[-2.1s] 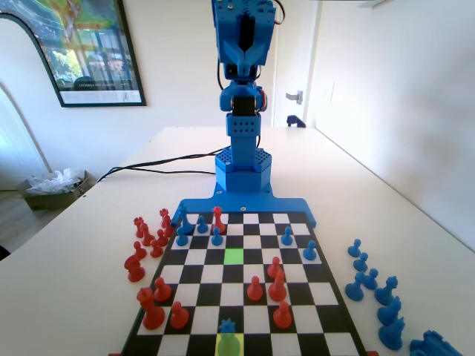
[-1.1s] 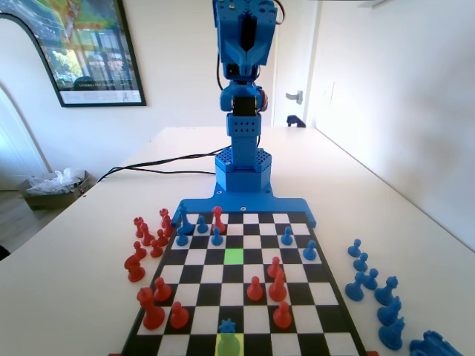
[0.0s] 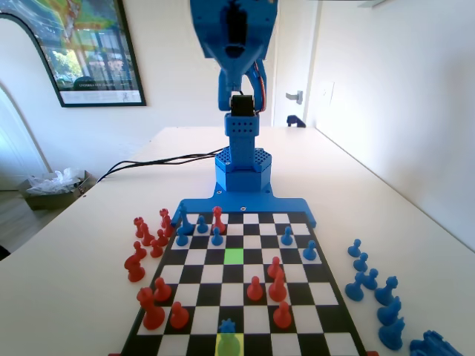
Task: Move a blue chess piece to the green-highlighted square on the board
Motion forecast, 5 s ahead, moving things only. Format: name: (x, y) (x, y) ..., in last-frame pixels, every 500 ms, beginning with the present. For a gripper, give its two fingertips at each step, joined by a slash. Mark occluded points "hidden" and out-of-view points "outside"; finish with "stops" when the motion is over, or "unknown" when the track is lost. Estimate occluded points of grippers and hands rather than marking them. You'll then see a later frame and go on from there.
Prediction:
gripper: (228, 125)/(228, 125) (217, 176)/(217, 176) (224, 230)/(224, 230) (224, 270)/(224, 270) (221, 309)/(230, 309) (227, 340)/(247, 339) (224, 339)/(241, 338) (225, 340)/(241, 339) (224, 346)/(241, 345) (224, 351)/(241, 350) outside

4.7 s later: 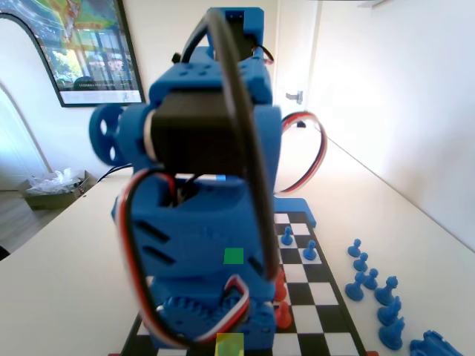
blue chess queen: hidden hidden hidden hidden hidden hidden (247, 244) (246, 240) (243, 234) (239, 236) (235, 244)
gripper: (219, 355)/(236, 355) outside outside outside outside (232, 326)/(238, 325) (246, 266)/(252, 265) (243, 236)/(247, 236) (240, 240)/(244, 240) (232, 248)/(236, 248) (231, 253)/(235, 252)

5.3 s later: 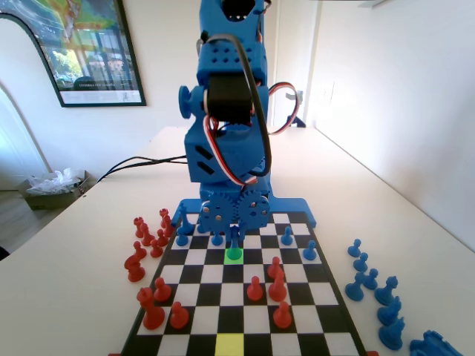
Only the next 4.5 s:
gripper: (231, 254)/(235, 254) (231, 254)/(235, 254) (232, 255)/(236, 255) (231, 260)/(236, 260) (231, 262)/(241, 261) (235, 250)/(248, 248) (244, 201)/(244, 201) (245, 119)/(246, 119) (247, 101)/(247, 101) (242, 91)/(242, 91)

